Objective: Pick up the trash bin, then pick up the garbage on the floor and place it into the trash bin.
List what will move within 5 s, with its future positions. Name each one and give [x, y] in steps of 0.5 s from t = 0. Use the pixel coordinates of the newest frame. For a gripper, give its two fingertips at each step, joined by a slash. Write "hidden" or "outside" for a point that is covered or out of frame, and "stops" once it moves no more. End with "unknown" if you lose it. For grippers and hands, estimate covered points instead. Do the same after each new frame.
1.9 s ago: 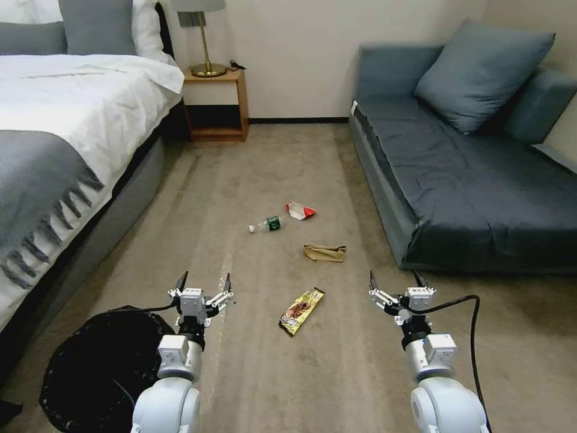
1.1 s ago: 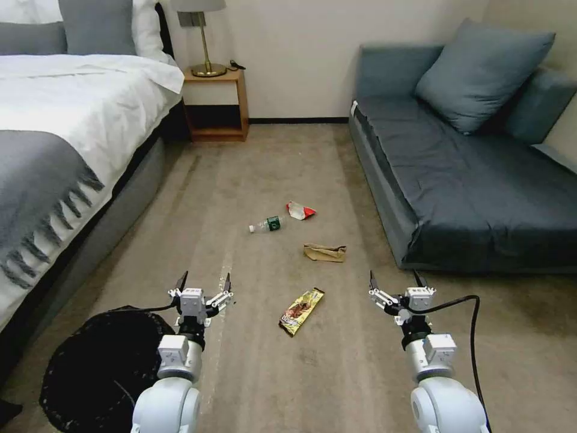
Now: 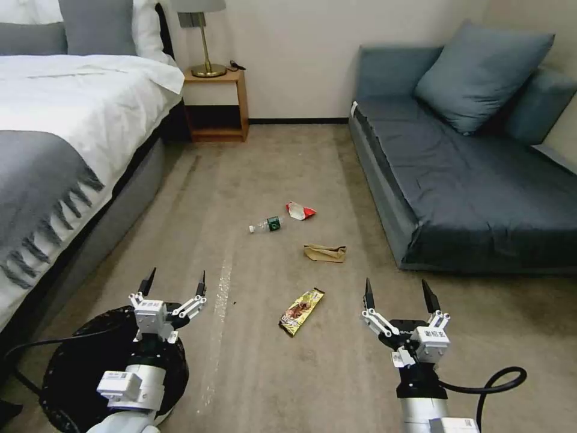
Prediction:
trash bin with black liner: [114, 372] [114, 372] [114, 372] [114, 372] [114, 372] [114, 372] [114, 361] [113, 350] stops
robot's left gripper: [156, 271]/[204, 273] [129, 281]/[177, 281] [42, 310]/[93, 310] [49, 343]/[95, 340] [60, 349]/[103, 348] [69, 351]/[98, 350] [83, 351]/[89, 351] [74, 340]/[75, 340] [36, 326]/[39, 325] [51, 329]/[53, 328] [57, 328]/[59, 328]
robot's right gripper: [424, 284]/[369, 282] [421, 294]/[370, 290] [420, 296]/[372, 290] [423, 298]/[375, 292] [422, 299]/[375, 292] [424, 302]/[376, 295] [423, 301]/[375, 293] [422, 301]/[374, 294] [404, 304]/[358, 300] [362, 309]/[318, 320] [359, 313]/[317, 323]

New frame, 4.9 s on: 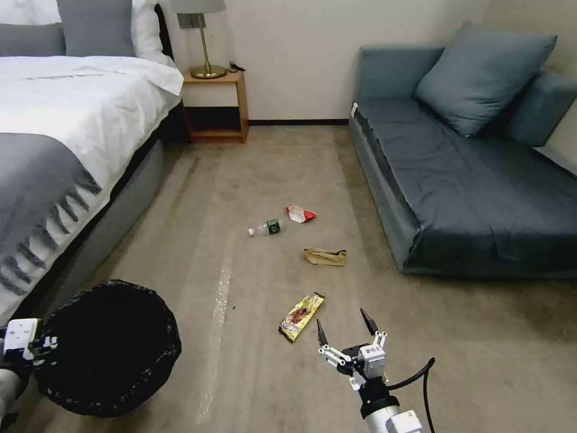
trash bin with black liner: [109, 348] [112, 351] [116, 353] [118, 357] [119, 361] [120, 361] [123, 358] [128, 356] [136, 352] [147, 350] [153, 349]
yellow snack wrapper: [301, 317] [301, 335] [301, 354] [301, 357] [301, 357] [301, 357] [301, 356] [298, 346] [272, 322] [214, 292] [172, 303]
brown paper bag: [325, 257] [326, 269] [328, 282] stops
red and white wrapper: [300, 214] [300, 222] [300, 231] stops
plastic bottle with green label: [267, 228] [266, 238] [264, 248] stops
robot's left gripper: [57, 328]/[58, 328] [59, 329]/[61, 329] [65, 333]/[67, 332] [72, 340]/[74, 340] [68, 342]/[70, 342] [71, 342]/[73, 342] [74, 339]/[76, 339] [78, 338]/[79, 338] [85, 335]/[87, 335] [98, 331]/[100, 331] [105, 330]/[107, 330]
robot's right gripper: [361, 312]/[319, 322] [354, 316]/[313, 328] [337, 319]/[308, 345] [321, 316]/[317, 351] [315, 329]/[321, 359] [311, 332]/[317, 359] [308, 339]/[311, 352] [308, 348]/[308, 348] [304, 321]/[304, 321] [218, 317]/[218, 317] [176, 314]/[175, 314]

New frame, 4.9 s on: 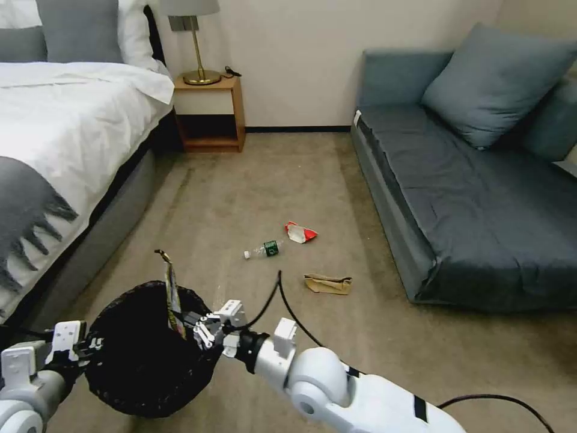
trash bin with black liner: [153, 349] [151, 348] [149, 349] [146, 350] [143, 351] [144, 353] [142, 356] stops
yellow snack wrapper: [173, 296] [167, 330] [162, 345] [160, 346] [158, 346] [158, 351] [156, 355] stops
brown paper bag: [328, 284] [328, 284] [328, 284] [328, 284] [330, 302] [334, 338] [338, 361] [339, 367] [339, 367] [339, 367] [304, 325]
red and white wrapper: [300, 233] [300, 233] [300, 233] [300, 233] [301, 244] [302, 268] [303, 283] stops
plastic bottle with green label: [264, 250] [264, 250] [264, 250] [264, 250] [264, 264] [261, 291] [261, 309] stops
robot's left gripper: [105, 330]/[107, 330] [106, 329]/[108, 328] [101, 331]/[102, 331] [96, 335]/[98, 335] [95, 336]/[97, 336] [95, 339]/[97, 339] [93, 342]/[95, 341] [91, 345]/[92, 345] stops
robot's right gripper: [178, 314]/[178, 314] [177, 320]/[165, 332] [250, 279]/[221, 310] [300, 291]/[268, 321] [301, 302]/[270, 333] [307, 313]/[278, 342] [327, 331]/[304, 360] [350, 344]/[333, 372] [339, 353]/[332, 368] [336, 363]/[335, 364] [323, 334]/[323, 334]

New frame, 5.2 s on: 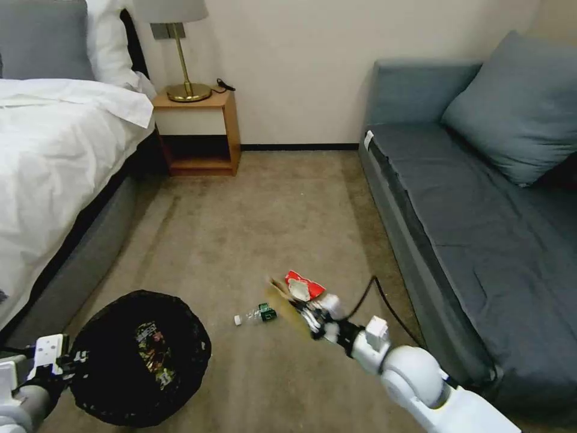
trash bin with black liner: [141, 358] [147, 357] [152, 356] [150, 354] [141, 356] [125, 354] stops
yellow snack wrapper: [155, 354] [162, 352] [168, 353] [165, 351] [154, 353] [142, 350] stops
brown paper bag: [290, 308] [194, 308] [148, 309] [151, 327] [144, 373] [133, 372] stops
red and white wrapper: [304, 287] [304, 287] [304, 287] [304, 287] [304, 287] [304, 287] [306, 301] [308, 339] [308, 345] [307, 349] [297, 343]
plastic bottle with green label: [261, 313] [261, 313] [261, 313] [261, 313] [261, 313] [261, 313] [260, 330] [256, 380] [255, 386] stops
robot's left gripper: [90, 343]/[92, 343] [98, 341]/[100, 341] [104, 339]/[106, 339] [102, 337]/[103, 337] [90, 342]/[92, 342] [72, 344]/[74, 344] stops
robot's right gripper: [283, 295]/[283, 295] [200, 303]/[200, 303] [159, 302]/[159, 302] [158, 302]/[143, 313] [208, 290]/[176, 320] [269, 285]/[238, 317] [281, 303]/[252, 333] [297, 316]/[272, 345] [317, 340]/[296, 366] [313, 345]/[300, 360] [308, 352]/[307, 354]

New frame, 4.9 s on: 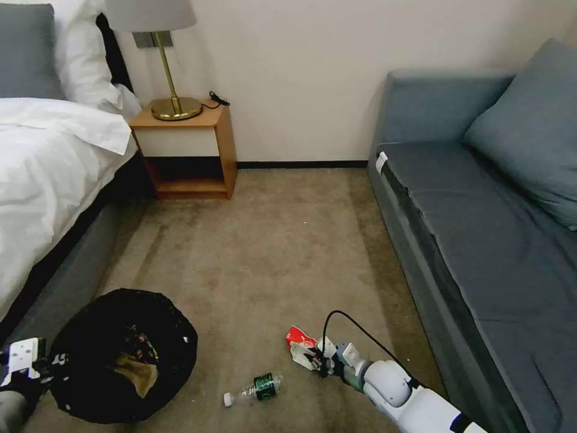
trash bin with black liner: [123, 355] [124, 356] [126, 356] [127, 355] [127, 353] [126, 351] [120, 350] [114, 348] [112, 347] [112, 346] [119, 344]
yellow snack wrapper: [139, 352] [141, 352] [142, 352] [143, 350] [143, 347] [141, 344] [136, 342] [131, 340] [129, 338] [129, 337] [135, 336]
brown paper bag: [133, 372] [135, 372] [137, 373] [137, 372] [135, 369] [128, 360] [121, 358] [115, 355] [113, 353] [113, 352] [120, 350]
red and white wrapper: [307, 349] [253, 319] [198, 289] [166, 328] [140, 362] [142, 371] [137, 368] [133, 365] [132, 363] [133, 362] [139, 359]
plastic bottle with green label: [255, 390] [255, 390] [255, 390] [255, 390] [255, 390] [255, 390] [255, 390] [255, 390] [255, 392] [254, 390] [226, 357]
robot's left gripper: [70, 346]/[72, 346] [72, 346]/[73, 346] [73, 346]/[75, 346] [74, 343]/[76, 343] [75, 342]/[77, 342] [72, 341]/[74, 340] [55, 339]/[57, 338] [52, 340]/[54, 340] [56, 336]/[58, 336] stops
robot's right gripper: [309, 350]/[306, 355] [301, 337]/[300, 337] [207, 294]/[207, 295] [131, 311]/[131, 311] [140, 312]/[124, 330] [205, 303]/[178, 342] [251, 328]/[238, 368] [263, 363]/[259, 404] [264, 373]/[262, 408] [260, 386]/[259, 399] [252, 356]/[249, 364]

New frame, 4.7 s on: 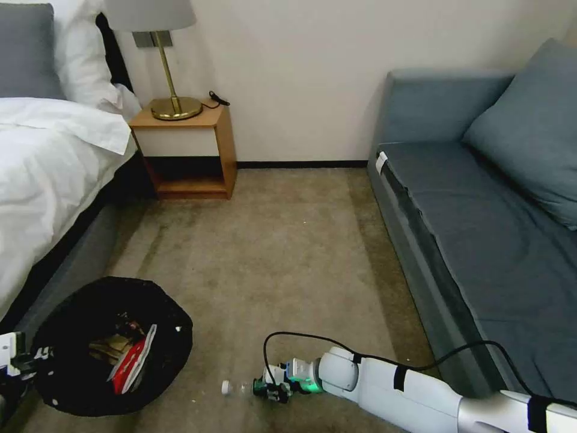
trash bin with black liner: [113, 346] [123, 343] [133, 340] [136, 337] [135, 335] [134, 334] [141, 323] [135, 325] [125, 341] stops
yellow snack wrapper: [130, 337] [139, 334] [149, 331] [151, 330] [147, 330] [144, 330] [146, 327] [142, 331] [132, 347] stops
brown paper bag: [114, 353] [125, 349] [135, 345] [139, 344] [138, 344] [137, 344] [146, 341] [142, 345] [132, 361] stops
red and white wrapper: [133, 362] [142, 358] [151, 353] [154, 351] [153, 351] [152, 350] [166, 333] [161, 332] [151, 345] [151, 340] [152, 340]
plastic bottle with green label: [253, 388] [208, 336] [162, 283] [142, 281] [138, 311] [133, 341] [146, 334] [142, 334] [132, 345] [142, 341] [142, 341]
robot's left gripper: [55, 337]/[57, 337] [62, 333]/[64, 332] [78, 326]/[80, 326] [84, 324]/[86, 323] [83, 321]/[85, 320] [80, 326]/[82, 325] [89, 328]/[90, 327] [84, 334]/[85, 333] [76, 354]/[77, 353] [63, 364]/[82, 349] [44, 329]/[92, 308]
robot's right gripper: [258, 384]/[257, 394] [243, 328]/[238, 336] [199, 266]/[190, 272] [120, 297]/[109, 306] [135, 288]/[107, 313] [178, 268]/[140, 303] [304, 237]/[267, 258] [381, 271]/[337, 282] stops

